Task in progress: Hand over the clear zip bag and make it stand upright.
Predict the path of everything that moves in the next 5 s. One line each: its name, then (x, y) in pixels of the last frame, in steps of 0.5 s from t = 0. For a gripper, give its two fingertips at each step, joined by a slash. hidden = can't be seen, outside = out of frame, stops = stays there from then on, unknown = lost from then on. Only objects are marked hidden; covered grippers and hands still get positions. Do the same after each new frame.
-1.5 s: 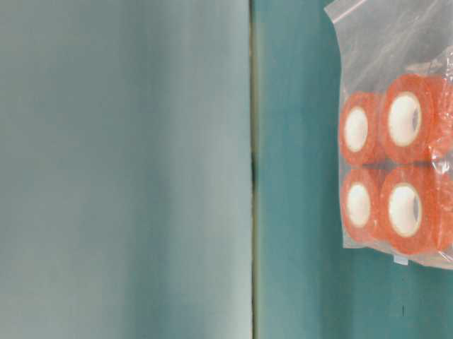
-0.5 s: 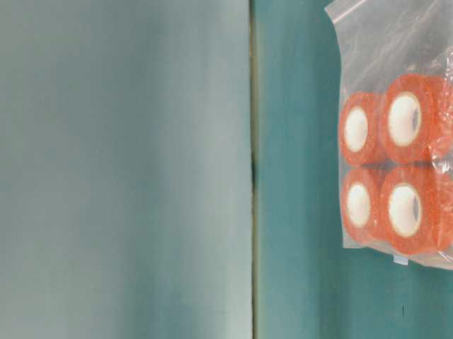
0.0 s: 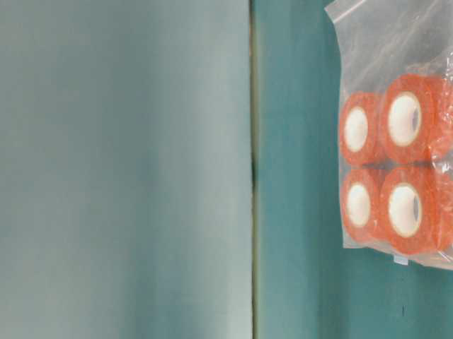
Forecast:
clear zip bag with orange tape rolls: (401, 129) (401, 129) (401, 129) (401, 129) (401, 129) (401, 129) (401, 129) (401, 129) (401, 129) (396, 128) (373, 125)
left gripper: outside outside outside outside (355, 2)/(403, 0) (365, 15)/(415, 3) (370, 34)/(424, 11) (372, 38)/(426, 13) (378, 33)/(422, 13) (390, 19)/(397, 16) (336, 34)/(341, 31)

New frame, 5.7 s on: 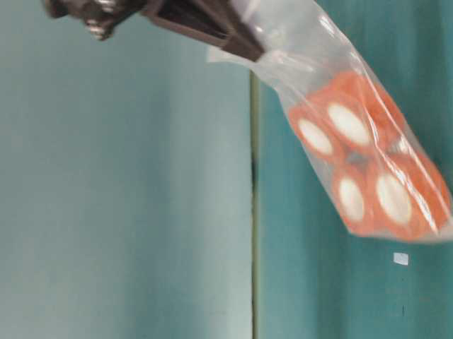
clear zip bag with orange tape rolls: (341, 121) (294, 134) (284, 134) (271, 127) (259, 131) (259, 132) (263, 132) (256, 130) (249, 134) (251, 132) (252, 138)
left gripper: (260, 56)/(263, 52) (200, 100)/(203, 95) (187, 117)/(188, 112) (174, 124)/(174, 118) (162, 137)/(162, 131) (162, 136)/(162, 132) (165, 132)/(164, 128) (163, 130)/(161, 128) (158, 129)/(157, 129) (163, 125)/(161, 126) (164, 126)/(161, 128)

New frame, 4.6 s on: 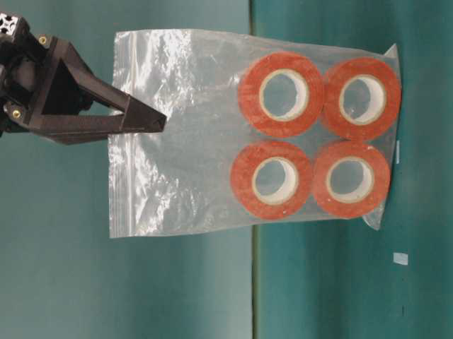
clear zip bag with orange tape rolls: (252, 131) (251, 139) (251, 147) (254, 146) (258, 143) (259, 144) (261, 149) (262, 151) (263, 153) (265, 150) (267, 148)
left gripper: (164, 124)/(162, 125) (163, 127)/(161, 128) (162, 130)/(160, 131) (168, 127)/(165, 129) (174, 123)/(171, 125) (175, 127)/(173, 129) (179, 137)/(176, 138) (181, 142)/(178, 142) (184, 144)/(181, 144) (188, 140)/(186, 141) (192, 138)/(189, 139)
right gripper: outside outside outside outside outside outside (149, 338)/(139, 336) (179, 335)/(169, 323) (226, 318)/(213, 297) (300, 253)/(275, 243) (352, 215)/(321, 213)

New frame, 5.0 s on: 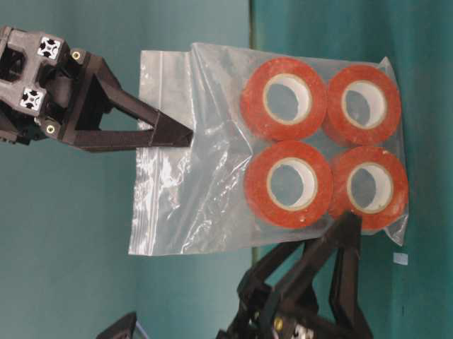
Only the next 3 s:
clear zip bag with orange tape rolls: (267, 148) (267, 148) (270, 144) (271, 143) (272, 143) stops
left gripper: (192, 138)/(189, 139) (192, 138)/(190, 139) (198, 132)/(195, 133) (198, 132)/(195, 133) (198, 133)/(195, 133) (183, 135)/(175, 129) (171, 136)/(159, 126)
right gripper: (352, 214)/(322, 213) (348, 158)/(319, 166) (346, 134)/(320, 145) (351, 134)/(328, 144) (355, 135)/(337, 143) stops

